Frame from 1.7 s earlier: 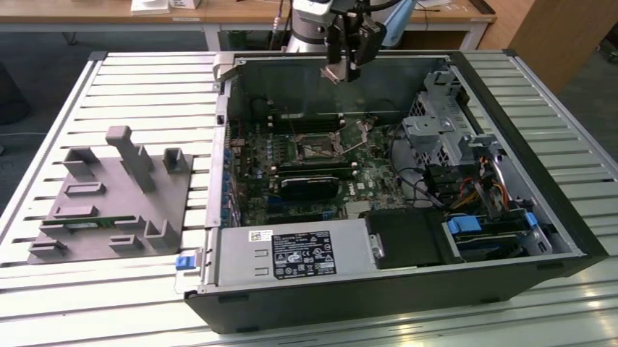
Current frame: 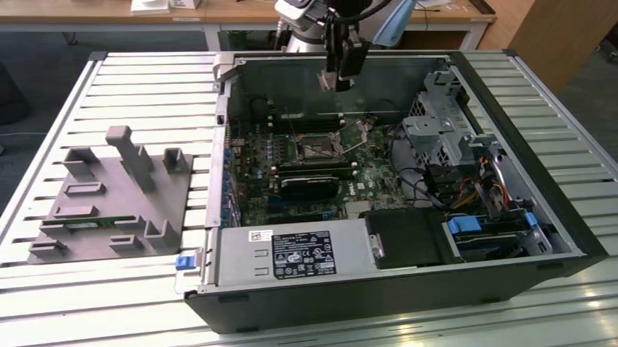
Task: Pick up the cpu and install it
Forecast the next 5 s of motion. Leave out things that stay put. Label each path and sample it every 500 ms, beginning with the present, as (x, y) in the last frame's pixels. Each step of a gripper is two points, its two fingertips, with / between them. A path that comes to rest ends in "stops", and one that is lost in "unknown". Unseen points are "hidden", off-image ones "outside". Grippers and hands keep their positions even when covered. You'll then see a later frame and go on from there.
silver square CPU: (336, 81) (335, 84) (334, 87) (334, 90) (333, 92) (332, 96) (332, 101) (331, 105) (330, 108) (329, 111) (327, 114)
gripper: (341, 108)/(332, 90) (339, 111)/(333, 93) (338, 114)/(333, 95) (336, 117)/(333, 99) (336, 120)/(331, 102) (335, 124)/(331, 106) (335, 128)/(330, 110) (335, 131)/(330, 114) (334, 135)/(330, 117) (334, 137)/(328, 119) (332, 140)/(327, 122)

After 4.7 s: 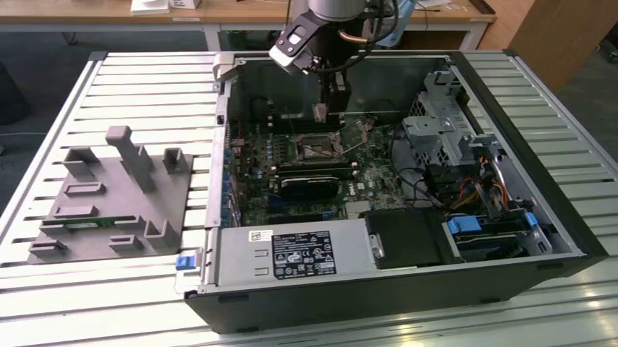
silver square CPU: (328, 113) (326, 116) (325, 118) (323, 120) (322, 123) (321, 126) (321, 129) (320, 132) (320, 134) (319, 137) (318, 140)
gripper: (333, 138)/(327, 121) (331, 141)/(326, 123) (328, 143)/(324, 126) (327, 146)/(323, 129) (326, 149)/(321, 132) (325, 153)/(321, 135) (325, 155)/(320, 138) (325, 158)/(320, 140) (324, 160)/(320, 143) stops

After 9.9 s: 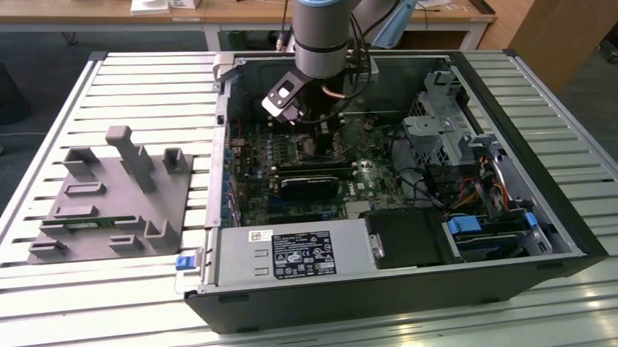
gripper: (323, 170)/(318, 150) (322, 167)/(318, 150) (321, 162)/(319, 154) (321, 158)/(320, 157) (321, 157)/(320, 157) (321, 157)/(320, 157) (321, 156)/(321, 156) (321, 155)/(321, 155) (321, 153)/(321, 153) (321, 147)/(321, 147) (321, 139)/(321, 139)

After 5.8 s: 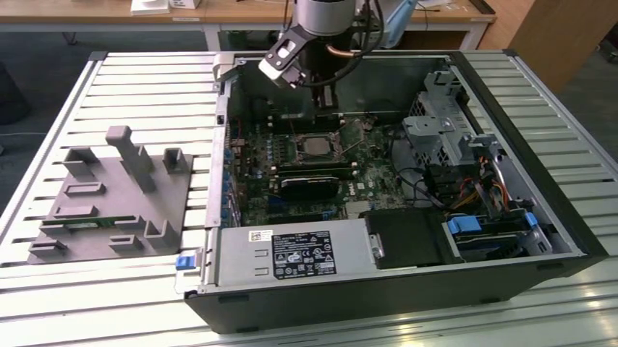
gripper: (322, 139)/(322, 139) (323, 139)/(323, 139) (326, 139)/(326, 139) (331, 138)/(331, 138) (335, 138)/(335, 138) (337, 137)/(337, 137) (333, 138)/(333, 138) (331, 138)/(331, 138) (338, 137)/(338, 137) (344, 137)/(344, 137) (351, 136)/(351, 136)

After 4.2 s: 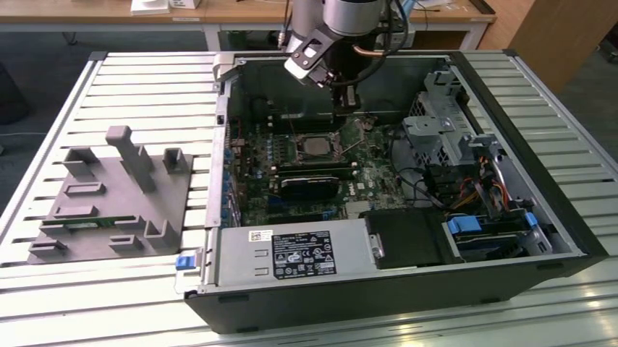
gripper: (340, 137)/(340, 137) (347, 136)/(347, 136) (354, 136)/(354, 135) (358, 135)/(358, 135) (362, 135)/(362, 135) (367, 135)/(367, 135) (370, 135)/(370, 135) (372, 135)/(372, 134) (375, 135)/(375, 135) stops

